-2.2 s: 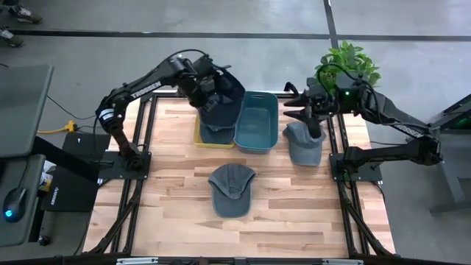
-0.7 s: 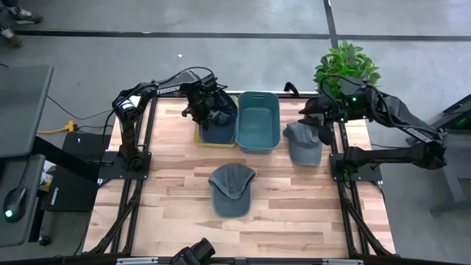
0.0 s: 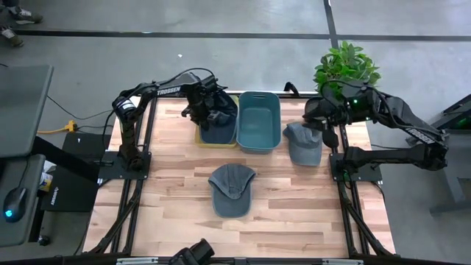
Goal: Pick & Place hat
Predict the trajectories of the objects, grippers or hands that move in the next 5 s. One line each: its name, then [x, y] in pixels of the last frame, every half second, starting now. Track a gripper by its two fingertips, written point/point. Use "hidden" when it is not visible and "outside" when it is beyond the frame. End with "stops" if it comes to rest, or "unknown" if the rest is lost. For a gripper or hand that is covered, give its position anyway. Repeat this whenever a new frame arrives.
robot's left gripper: [204, 129]/[207, 130] [201, 123]/[209, 125] [202, 120]/[211, 122] [194, 113]/[204, 116] [198, 89]/[205, 92] [218, 77]/[218, 77] [223, 82]/[223, 82] [220, 93]/[220, 93] [219, 102]/[219, 102] [215, 118]/[215, 118] [216, 124]/[216, 124]
robot's right gripper: [302, 126]/[302, 118] [302, 126]/[302, 119] [302, 126]/[302, 119] [302, 127]/[302, 119] [303, 127]/[302, 119] [302, 120]/[303, 113] [301, 115]/[303, 108] stops

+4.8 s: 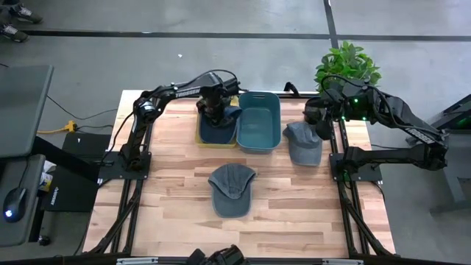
robot's left gripper: [215, 124]/[215, 124] [215, 128]/[215, 128] [217, 125]/[217, 125] [219, 117]/[219, 117] [217, 114]/[217, 114] [215, 113]/[215, 113] [218, 106]/[218, 106] [218, 113]/[218, 113] [224, 126]/[224, 126] [233, 141]/[233, 141] [252, 157]/[252, 158]
robot's right gripper: [302, 113]/[304, 106] [302, 112]/[305, 105] [302, 112]/[305, 105] [300, 113]/[303, 106] [300, 113]/[303, 106] [300, 113]/[303, 106] [301, 114]/[304, 107] [310, 137]/[309, 129] [320, 159]/[317, 151] [314, 184]/[313, 177] [308, 195]/[308, 189]

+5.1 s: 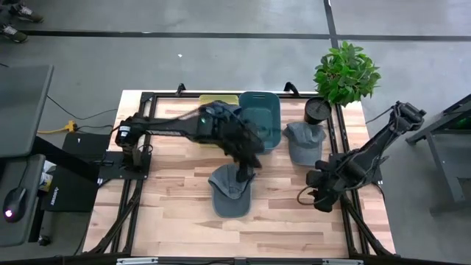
robot's left gripper: [261, 167]/[261, 167] [255, 181]/[255, 181] [232, 174]/[232, 174] [223, 188]/[223, 188] [221, 193]/[221, 193] [219, 197]/[219, 197] stops
robot's right gripper: [308, 195]/[309, 189] [311, 179]/[312, 172] [307, 174]/[308, 167] [303, 176]/[306, 165] [301, 173]/[304, 162] [296, 170]/[299, 160] [295, 165]/[299, 154] [296, 161]/[300, 151] [300, 160]/[305, 151] [306, 160]/[307, 159] [301, 165]/[301, 164]

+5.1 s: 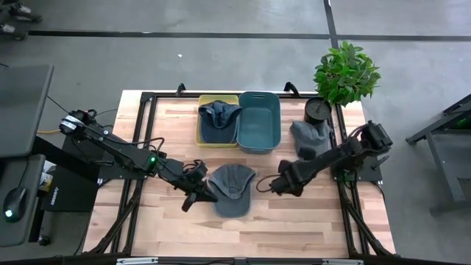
robot's right gripper: [300, 167]/[300, 167] [305, 185]/[308, 177] [308, 177]/[311, 166] [309, 174]/[312, 163] [308, 171]/[312, 161] [309, 169]/[312, 160] [310, 169]/[310, 169] [304, 192]/[304, 192] [312, 166]/[313, 166] [307, 150]/[316, 149] [309, 138]/[320, 135]

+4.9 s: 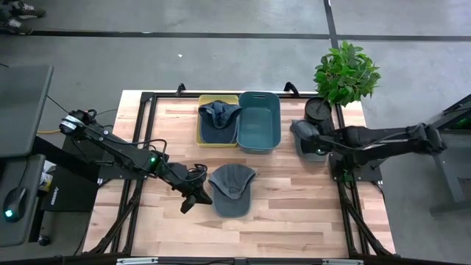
light grey-blue baseball cap: [311, 140] [311, 140] [311, 140] [311, 140] [310, 143] [308, 148] [306, 151] [299, 144] [289, 134] [281, 124] [288, 121]
robot's left gripper: [211, 204]/[211, 204] [210, 206]/[210, 206] [210, 206]/[210, 206] [210, 206]/[210, 206] [210, 206]/[210, 206] [210, 206]/[210, 206] [214, 203]/[214, 203] [220, 192]/[220, 192] [229, 166]/[229, 166] [232, 148]/[231, 151] [260, 127]/[257, 137]
robot's right gripper: [308, 140]/[320, 137] [310, 136]/[322, 133] [307, 135]/[319, 134] [310, 135]/[316, 135] [312, 137]/[312, 137] [305, 142]/[305, 142] [307, 147]/[307, 147] [306, 142]/[306, 142] [294, 128]/[294, 128] [293, 117]/[293, 117] [302, 115]/[302, 115]

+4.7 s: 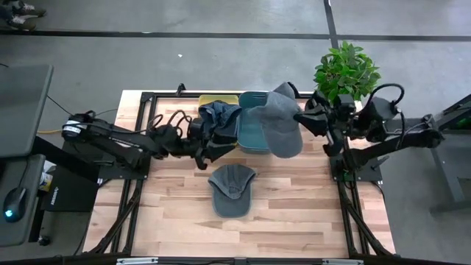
light grey-blue baseball cap: [277, 120] [296, 121] [300, 122] [294, 124] [290, 126] [286, 125] [285, 124] [292, 121] [298, 114] [281, 102] [269, 101]
robot's left gripper: [237, 139]/[234, 146] [272, 125]/[267, 136] [287, 129]/[281, 140] [292, 125]/[286, 137] [292, 128]/[285, 141] [291, 131]/[289, 136] [291, 132]/[291, 132] [294, 129]/[294, 129] [291, 125]/[292, 125] [267, 116]/[267, 116] [256, 115]/[256, 115]
robot's right gripper: [294, 116]/[294, 116] [314, 116]/[314, 116] [319, 117]/[319, 117] [314, 119]/[314, 119] [309, 118]/[309, 118] [302, 116]/[302, 116] [300, 118]/[299, 118] [313, 114]/[309, 108] [331, 97]/[331, 89] [316, 107]/[317, 100] [290, 126]/[291, 119]

